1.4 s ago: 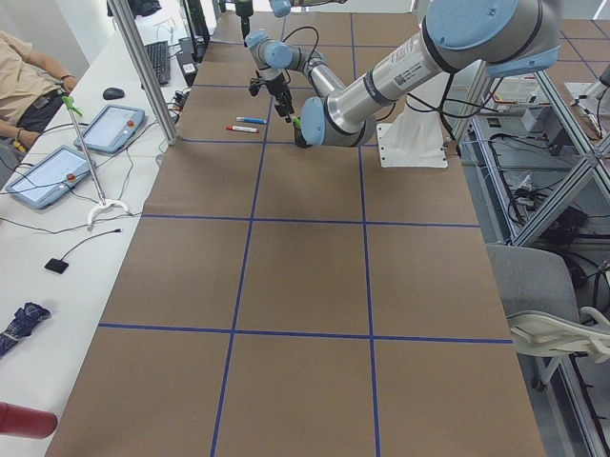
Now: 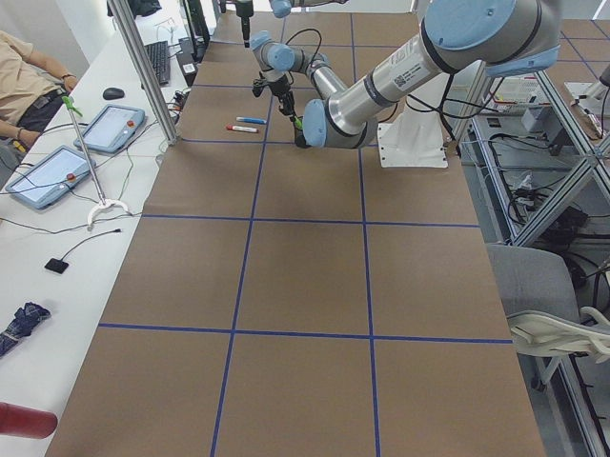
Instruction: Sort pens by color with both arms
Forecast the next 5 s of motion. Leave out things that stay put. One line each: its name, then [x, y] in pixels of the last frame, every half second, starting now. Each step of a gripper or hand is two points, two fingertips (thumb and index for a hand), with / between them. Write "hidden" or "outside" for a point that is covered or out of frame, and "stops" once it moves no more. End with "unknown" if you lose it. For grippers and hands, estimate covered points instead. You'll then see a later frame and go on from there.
green marker: [300, 129] [299, 118] [299, 107] [293, 98] [281, 91] [268, 88] [249, 96] [231, 104] [226, 112] [227, 121] [229, 125]
robot's left gripper: [294, 122]/[295, 119] [294, 118]/[295, 115] [294, 108]/[295, 105] [290, 88]/[291, 85] [281, 75]/[282, 71] [261, 79]/[262, 75] [247, 83]/[247, 79] [232, 100]/[232, 96] [222, 115]/[222, 111] [224, 126]/[224, 122] [230, 125]/[230, 121]

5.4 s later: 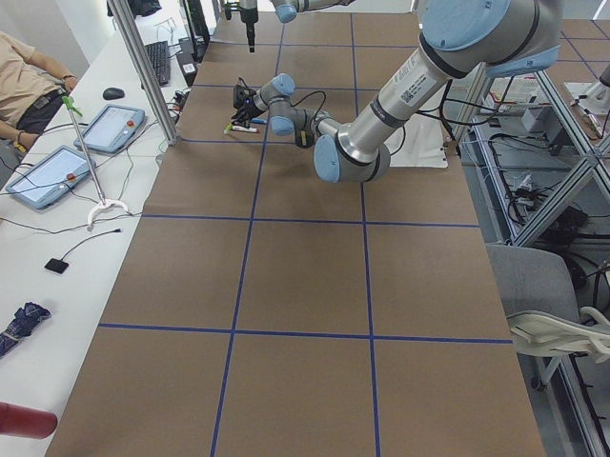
green marker: [232, 124] [238, 128] [243, 130] stops
hand on the left: [39, 136]/[35, 146] [39, 136]/[35, 146] [39, 136]/[35, 146] [39, 136]/[35, 146] [39, 136]/[35, 146] [38, 136]/[35, 146] [36, 135]/[33, 144] [30, 132]/[29, 142] [32, 132]/[31, 142] [36, 133]/[34, 142] [26, 126]/[25, 137]
robot's left gripper: [233, 124]/[233, 120] [234, 127]/[235, 116] [235, 121]/[238, 108] [246, 118]/[249, 100] [260, 121]/[264, 104] [264, 125]/[271, 109] [264, 137]/[272, 119] [270, 147]/[279, 130] stops
robot's right gripper: [253, 53]/[252, 43] [253, 53]/[252, 43] [253, 53]/[252, 43] [251, 54]/[251, 44] [253, 57]/[254, 48] [261, 70]/[264, 61] [267, 88]/[272, 77] [278, 107]/[280, 94] [293, 118]/[293, 105] stops

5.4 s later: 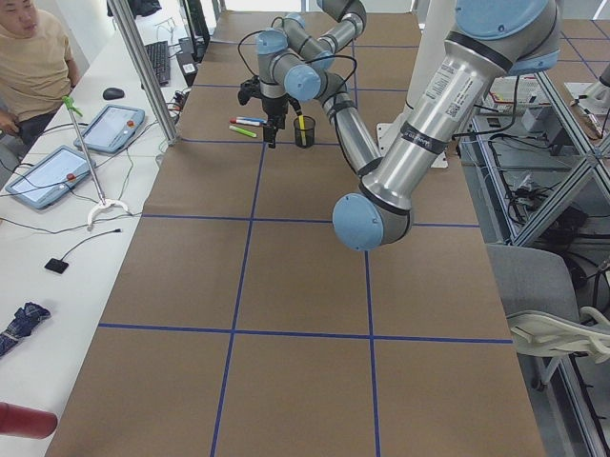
yellow marker: [302, 129] [302, 129] [302, 128] [303, 128] [304, 126] [305, 123] [307, 113] hidden hidden hidden [235, 120]
hand on the left: [18, 120]/[18, 131] [14, 109]/[18, 125] [15, 102]/[20, 119] [28, 101]/[28, 114] [37, 100]/[33, 111] [40, 102]/[33, 111] [27, 112]/[21, 126] [17, 118]/[12, 133] [8, 121]/[6, 134] [18, 126]/[16, 138] [30, 132]/[27, 142]
hand on the right: outside outside [56, 99]/[51, 107] [52, 97]/[48, 106] [49, 97]/[45, 105] [46, 101]/[42, 107] [51, 75]/[47, 72] [53, 52]/[50, 44] [52, 30]/[51, 20] [56, 45]/[56, 37] [61, 64]/[60, 57]
robot's right gripper: [300, 116]/[297, 111] [302, 117]/[299, 112] [302, 117]/[300, 113] [303, 117]/[302, 114] [304, 114]/[303, 112] [306, 112]/[304, 110] [310, 100]/[309, 98] [306, 85]/[305, 83] [292, 81]/[292, 78] [270, 91]/[272, 89] [249, 111]/[251, 109]

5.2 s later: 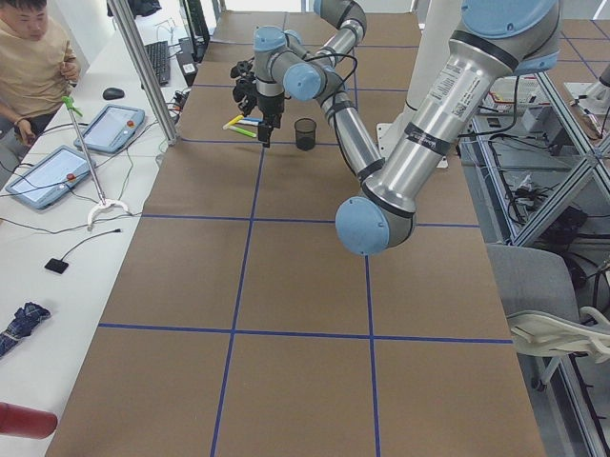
yellow marker: [235, 120] [233, 124] [230, 132] [228, 148] [228, 153] [228, 153] [228, 153] hidden hidden hidden [228, 153]
hand on the left: [33, 133]/[30, 144] [49, 113]/[52, 120] [60, 99]/[66, 104] stops
hand on the right: [63, 70]/[62, 64] [62, 65]/[61, 59] [59, 55]/[57, 48] [53, 32]/[49, 23] [52, 25]/[47, 14] stops
robot's left gripper: [267, 147]/[277, 129] [267, 147]/[277, 129] [267, 147]/[277, 129] [267, 147]/[277, 129] [267, 146]/[277, 129] [259, 153]/[268, 134] [238, 176]/[250, 157] [213, 219]/[229, 196] [207, 278]/[224, 249] [247, 331]/[260, 297] [274, 349]/[284, 313]
robot's right gripper: [244, 116]/[247, 114] [238, 125]/[241, 124] [239, 129]/[243, 128] [234, 131]/[249, 126] [227, 124]/[243, 114] [228, 101]/[239, 90] [239, 64]/[243, 54] [252, 29]/[251, 20] [273, 9]/[268, 1] [291, 1]/outside [299, 0]/outside

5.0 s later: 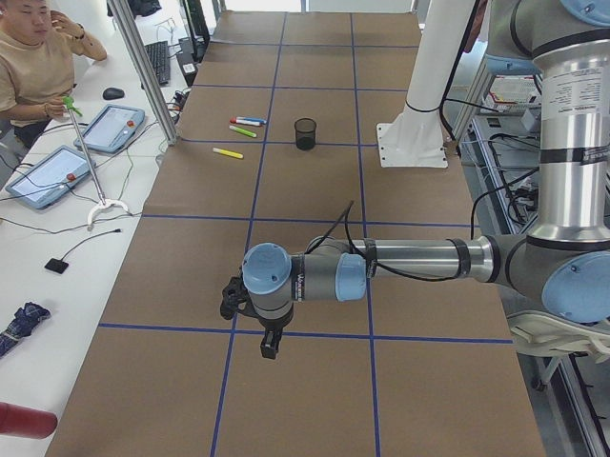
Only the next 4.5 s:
robot's left gripper: [274, 349]/[284, 313] [275, 340]/[281, 304] stops

